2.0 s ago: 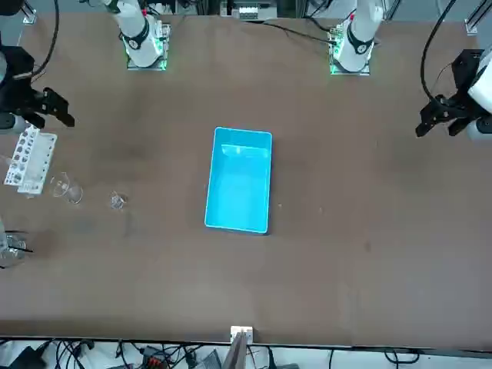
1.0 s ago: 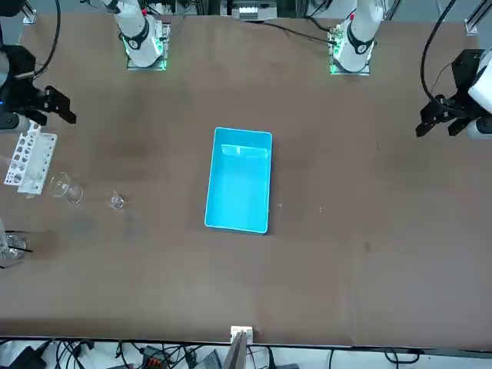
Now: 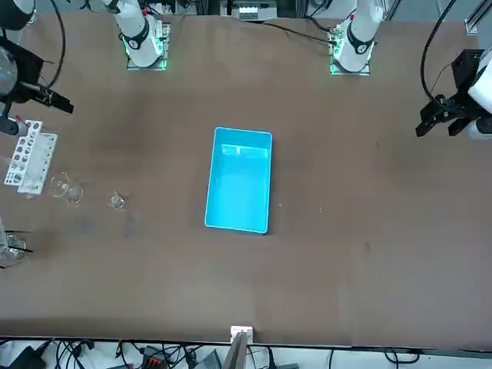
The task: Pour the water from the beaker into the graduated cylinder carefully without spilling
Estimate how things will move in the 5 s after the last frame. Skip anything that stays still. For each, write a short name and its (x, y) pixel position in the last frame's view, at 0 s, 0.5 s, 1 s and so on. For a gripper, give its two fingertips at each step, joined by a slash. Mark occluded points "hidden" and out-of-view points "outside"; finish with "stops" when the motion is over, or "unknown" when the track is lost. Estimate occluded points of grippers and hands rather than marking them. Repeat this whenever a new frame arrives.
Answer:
small glass beaker: (117, 201) (117, 201) (117, 201) (117, 201) (117, 201) (117, 201) (117, 201) (117, 201) (117, 201) (116, 201) (104, 199)
left gripper: (72, 111)/(43, 103) (78, 135)/(54, 120) (101, 169)/(88, 149) (108, 182)/(101, 159) (115, 195)/(113, 169) (122, 205)/(122, 179) (121, 211)/(120, 185) (114, 213)/(115, 187) (111, 213)/(112, 189) (109, 211)/(110, 191) (97, 209)/(99, 189)

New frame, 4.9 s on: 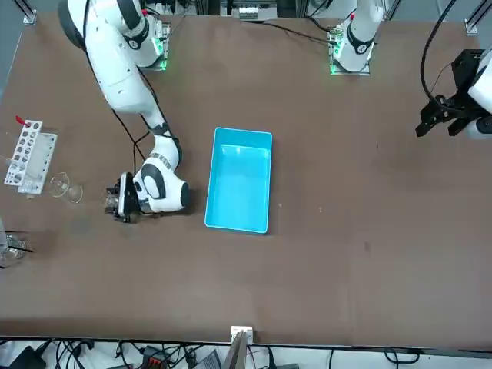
small glass beaker: (112, 201) (78, 195) (51, 183) hidden (65, 170) (68, 173) (66, 177) (65, 178) (62, 178) stops
left gripper: (105, 211)/(106, 191) (75, 206)/(78, 185) (48, 193)/(51, 172) (52, 184)/(54, 164) (61, 182)/(63, 161) (64, 185)/(66, 163) (64, 188)/(65, 165) stops

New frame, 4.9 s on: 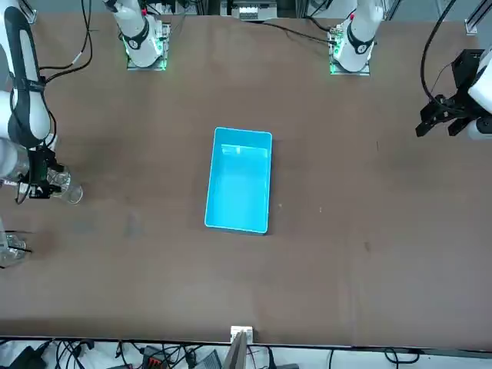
small glass beaker: (58, 178) (58, 178) (58, 179) (58, 182) hidden hidden (85, 188) (110, 200) (124, 204) (128, 204) (128, 204)
left gripper: (61, 190)/(64, 168) (61, 190)/(63, 168) (60, 191)/(63, 169) (57, 192)/(59, 171) (52, 191)/(53, 169) (53, 189)/(56, 168) (83, 198)/(84, 177) (106, 211)/(105, 190) (119, 215)/(117, 195) (124, 215)/(122, 196) (124, 215)/(123, 193)

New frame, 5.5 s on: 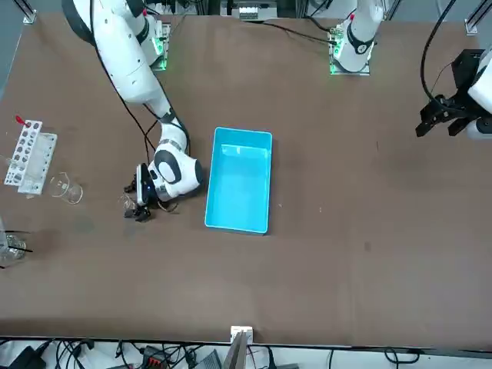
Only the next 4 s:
left gripper: (125, 215)/(125, 189) (128, 210)/(124, 184) (130, 204)/(123, 179) (132, 198)/(122, 174) (114, 173)/(97, 154) (97, 147)/(72, 135) (85, 132)/(56, 125) (80, 127)/(50, 123) (75, 123)/(45, 121)

